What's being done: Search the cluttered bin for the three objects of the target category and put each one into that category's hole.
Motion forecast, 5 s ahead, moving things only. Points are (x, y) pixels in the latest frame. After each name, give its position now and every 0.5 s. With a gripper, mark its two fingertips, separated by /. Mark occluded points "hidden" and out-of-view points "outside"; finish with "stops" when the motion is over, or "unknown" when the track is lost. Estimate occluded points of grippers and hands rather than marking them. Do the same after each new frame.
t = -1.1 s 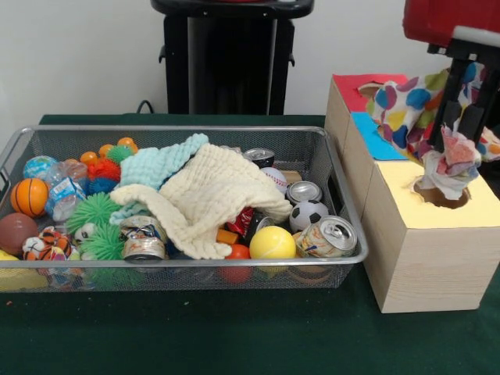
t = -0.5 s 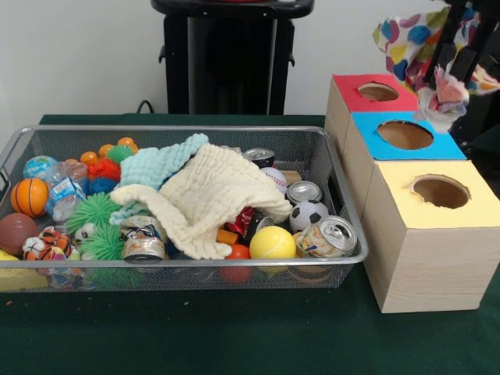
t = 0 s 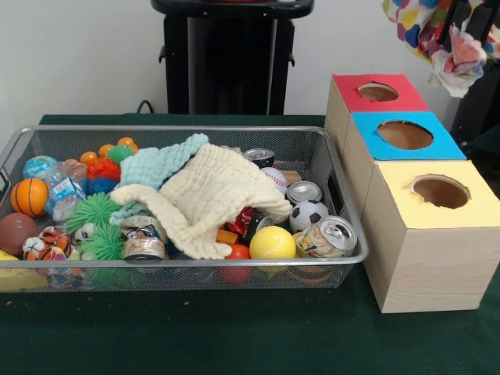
crumpled polka-dot paper: (442, 33) (437, 23) (427, 26) (412, 41) (398, 56) (381, 66) (388, 69) (409, 69) (433, 73) (434, 91) (441, 107)
black two-finger gripper: (446, 51)/(468, 55) (437, 39)/(459, 44) (427, 42)/(448, 46) (411, 58)/(433, 62) (396, 75)/(417, 79) (380, 84)/(400, 88) (390, 86)/(410, 90) (416, 85)/(436, 89) (446, 90)/(466, 94) (443, 110)/(462, 114) (451, 125)/(471, 129)

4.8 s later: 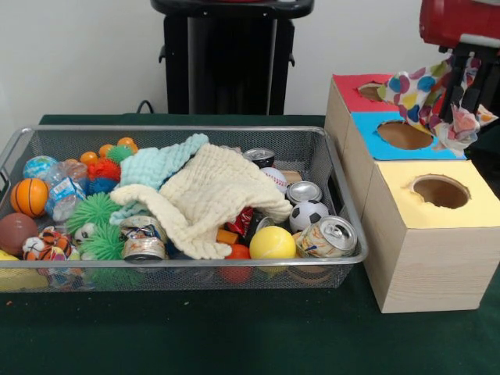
crumpled polka-dot paper: (436, 104) (453, 114) (472, 114) (466, 125) (422, 146) (429, 148) (437, 146) (435, 146) (429, 155) (429, 161) (435, 164)
black two-finger gripper: (445, 122)/(465, 126) (465, 131)/(484, 135) (491, 133)/(498, 137) (484, 142)/(496, 146) (432, 164)/(451, 167) (440, 166)/(458, 168) (451, 163)/(469, 165) (450, 163)/(468, 165) (439, 171)/(457, 174) (437, 180)/(454, 182) (444, 181)/(461, 184)

